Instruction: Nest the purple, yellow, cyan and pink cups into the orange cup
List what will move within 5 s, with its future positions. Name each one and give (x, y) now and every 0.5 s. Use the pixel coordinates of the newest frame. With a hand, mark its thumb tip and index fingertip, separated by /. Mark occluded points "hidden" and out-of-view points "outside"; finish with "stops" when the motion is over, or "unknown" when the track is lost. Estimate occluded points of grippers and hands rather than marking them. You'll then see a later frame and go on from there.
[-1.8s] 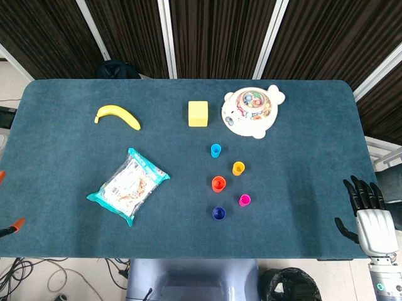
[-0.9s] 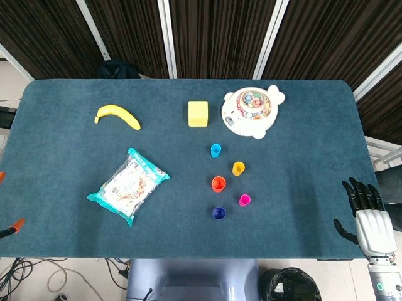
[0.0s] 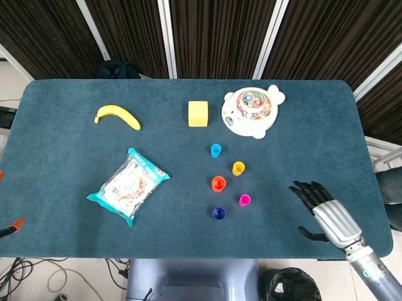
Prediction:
purple cup: (219, 214) (219, 214) (219, 214) (219, 214) (219, 214) (219, 214) (219, 214) (218, 213) (218, 208) (221, 191) (222, 179)
right robot hand: (299, 228)/(291, 187) (273, 222)/(257, 186) (251, 221)/(231, 190) (237, 228)/(217, 201) (232, 227)/(214, 203) (228, 225)/(212, 204) (225, 222)/(212, 204) (223, 220)/(211, 204) (224, 214)/(212, 198) (226, 198)/(216, 180) (227, 187)/(218, 168)

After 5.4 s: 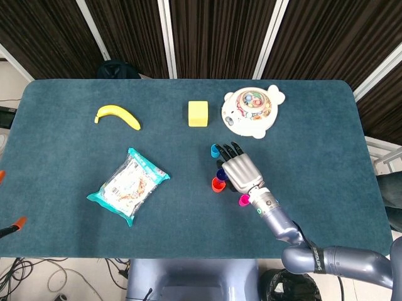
purple cup: (222, 175) (222, 179) (220, 182) stops
right robot hand: (228, 183)/(219, 165) (227, 187)/(218, 169) (226, 189)/(216, 170) (227, 191)/(212, 165) (234, 183)/(221, 156) (243, 178)/(233, 156) (245, 178)/(237, 159) (244, 178)/(236, 159) (240, 177)/(233, 160) stops

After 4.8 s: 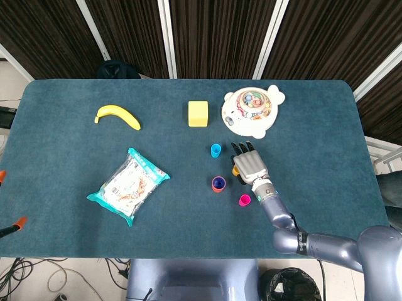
yellow cup: (238, 169) (236, 167) (222, 175) (210, 177) (216, 178) (220, 180) (222, 180) (223, 183) (220, 183) stops
right robot hand: (239, 176)/(232, 160) (236, 175)/(231, 159) (225, 182)/(215, 165) (214, 186)/(203, 167) (219, 186)/(209, 168) (223, 187)/(213, 170) (225, 188)/(214, 170) (225, 190)/(215, 173) (223, 192)/(211, 173) (221, 189)/(207, 165) (222, 176)/(209, 148)

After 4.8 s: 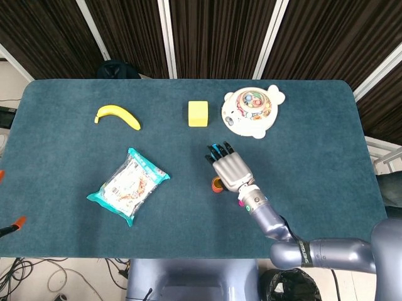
cyan cup: (215, 150) (215, 150) (215, 150) (215, 150) (215, 150) (215, 150) (215, 150) (214, 150) (212, 145) (215, 167) (225, 177)
right robot hand: (220, 182)/(206, 157) (225, 166)/(212, 135) (215, 161)/(205, 133) (215, 162)/(208, 140) (219, 161)/(214, 142) (218, 159)/(213, 142) (216, 158)/(213, 142) (215, 157)/(212, 142) (213, 152)/(210, 137) (217, 174)/(212, 157) (227, 184)/(221, 169)

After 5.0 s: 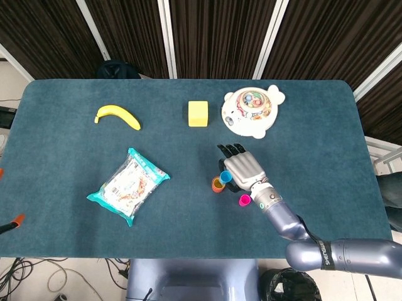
cyan cup: (225, 177) (224, 180) (222, 181) (221, 182) stops
right robot hand: (227, 184)/(221, 169) (227, 187)/(220, 171) (225, 188)/(218, 173) (224, 189)/(216, 172) (230, 193)/(217, 165) (250, 206)/(236, 179) (250, 215)/(238, 189) (247, 211)/(237, 190) (245, 208)/(239, 192) (245, 207)/(239, 192) (243, 203)/(237, 188)

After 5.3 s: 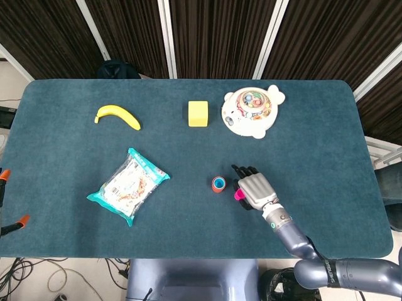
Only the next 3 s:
pink cup: (240, 194) (226, 178) (220, 178) (223, 181) (222, 183) stops
right robot hand: (241, 201)/(235, 186) (228, 186)/(220, 169) (222, 186)/(214, 169) (224, 188)/(216, 172) (223, 190)/(216, 173) (224, 190)/(212, 167) (229, 185)/(218, 158)

